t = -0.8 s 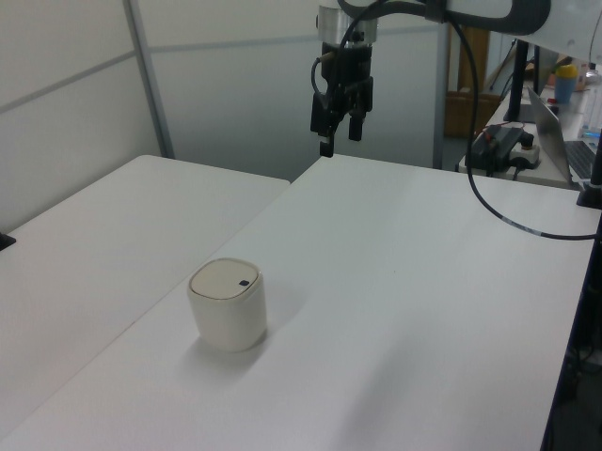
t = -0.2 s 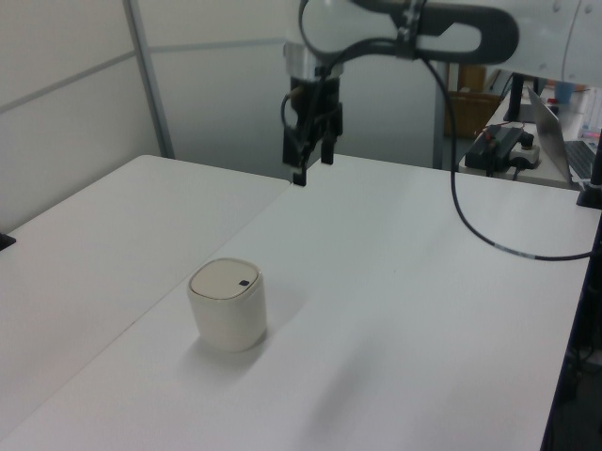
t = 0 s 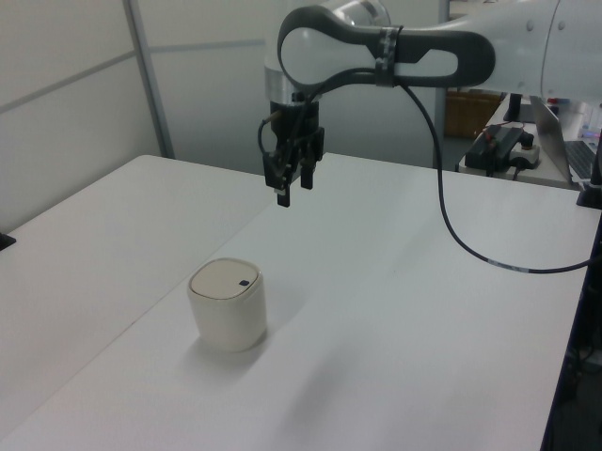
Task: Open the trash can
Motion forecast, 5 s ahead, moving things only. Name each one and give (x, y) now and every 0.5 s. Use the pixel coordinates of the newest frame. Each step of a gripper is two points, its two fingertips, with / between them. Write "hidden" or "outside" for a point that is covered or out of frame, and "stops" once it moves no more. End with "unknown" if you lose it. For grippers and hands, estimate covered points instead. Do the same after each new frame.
white trash can lid: (224, 279) (224, 279) (224, 279) (224, 279) (224, 280) (213, 268) (203, 255) stops
gripper: (308, 187)/(285, 204) (283, 213)/(274, 219) (263, 248)/(263, 248) (255, 270)/(255, 270) (243, 274)/(243, 274) (234, 256)/(228, 261) (264, 208)/(238, 225) (325, 157)/(294, 181) (341, 154)/(314, 179) (350, 145)/(324, 169) (356, 147)/(330, 172)

